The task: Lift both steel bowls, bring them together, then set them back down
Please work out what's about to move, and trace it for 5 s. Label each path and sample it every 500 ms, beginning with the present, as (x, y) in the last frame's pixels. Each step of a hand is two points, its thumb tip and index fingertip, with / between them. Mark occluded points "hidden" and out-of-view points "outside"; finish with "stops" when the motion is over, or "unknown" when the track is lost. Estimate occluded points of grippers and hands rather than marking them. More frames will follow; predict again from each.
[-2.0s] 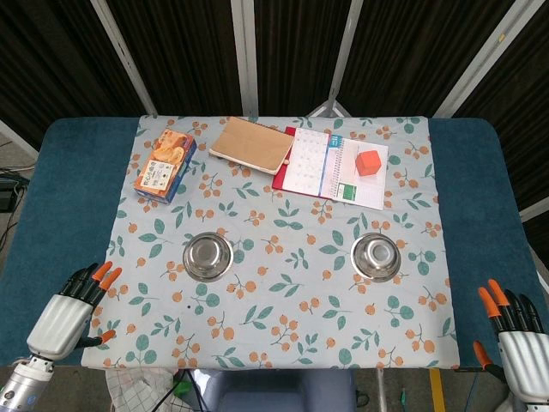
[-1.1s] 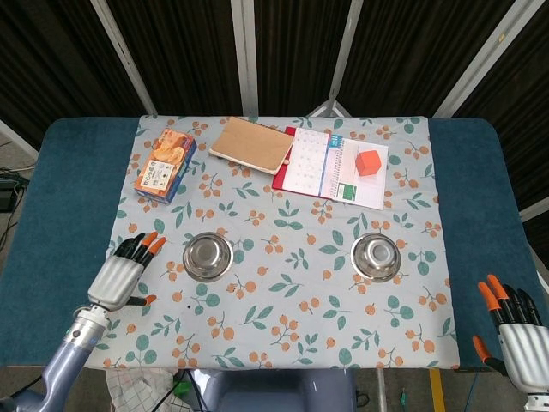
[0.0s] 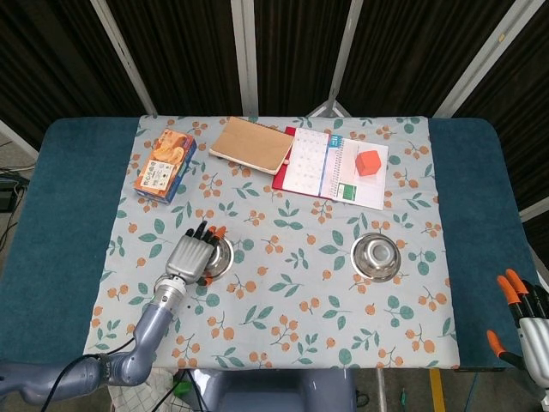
steel bowl: (208, 257) (211, 257) (205, 257) (195, 262) (187, 260) (185, 256) (180, 253) (177, 253) (176, 253) (176, 254) (184, 251)
left robot hand: (211, 280)/(226, 228) (213, 279)/(226, 233) (206, 281)/(220, 236) (194, 286)/(212, 240) (186, 283)/(203, 238) (184, 279)/(200, 234) (180, 276)/(195, 232) (177, 275)/(192, 230) (176, 275)/(190, 231) (176, 276)/(190, 232) (184, 274)/(200, 229)
right robot hand: (489, 330)/(499, 276) (488, 331)/(498, 276) (471, 327)/(476, 272) (421, 299)/(413, 250) (384, 279)/(372, 234) (377, 275)/(364, 231) (375, 270)/(364, 230) (375, 274)/(362, 232) (374, 278)/(362, 235) (374, 278)/(363, 235) (378, 269)/(372, 224)

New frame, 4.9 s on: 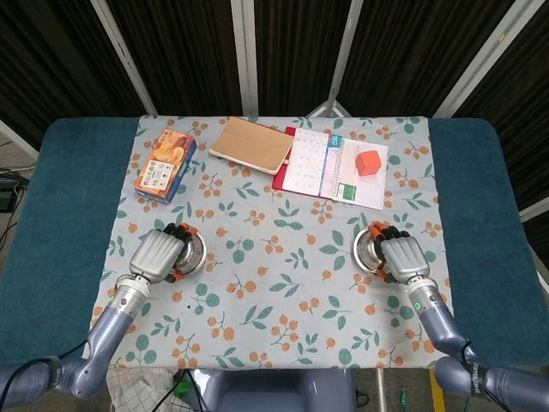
steel bowl: (181, 252) (204, 239) (219, 244) (241, 243) (256, 249) (267, 258) (276, 268) (278, 276) (275, 277) (282, 274) (276, 273)
steel bowl: (379, 251) (382, 232) (401, 216) (383, 233) (348, 243) (319, 252) (302, 263) (306, 261) (329, 244) (306, 266) (309, 265)
left robot hand: (181, 276)/(196, 230) (204, 266)/(220, 219) (217, 272)/(233, 227) (237, 272)/(255, 229) (251, 278)/(272, 236) (261, 287)/(282, 245) (269, 295)/(291, 255) (270, 305)/(293, 266) (266, 306)/(291, 269) (273, 303)/(299, 267) (271, 302)/(292, 266)
right robot hand: (377, 271)/(370, 227) (379, 253)/(383, 207) (396, 229)/(409, 192) (382, 243)/(387, 211) (351, 252)/(352, 221) (323, 261)/(324, 229) (307, 270)/(307, 239) (313, 268)/(312, 235) (336, 250)/(338, 223) (313, 274)/(311, 240) (314, 275)/(314, 239)

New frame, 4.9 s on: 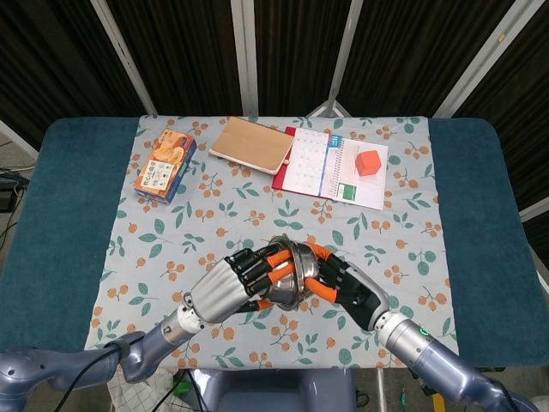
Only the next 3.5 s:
steel bowl: (278, 273) (269, 275) (243, 256) (220, 252) (218, 265) (217, 270) stops
steel bowl: (300, 270) (343, 245) (385, 224) (395, 242) (382, 270) (369, 282) (361, 288) (359, 288)
left robot hand: (274, 301)/(294, 267) (262, 306)/(286, 264) (238, 286)/(261, 242) (219, 277)/(239, 233) (217, 288)/(238, 246) (219, 295)/(235, 244) (224, 294)/(234, 236) (167, 311)/(163, 246)
right robot hand: (306, 281)/(305, 244) (347, 252)/(350, 221) (385, 239)/(393, 198) (391, 263)/(398, 219) (381, 290)/(381, 248) (370, 297)/(373, 258) (366, 299)/(368, 258) (442, 301)/(455, 255)

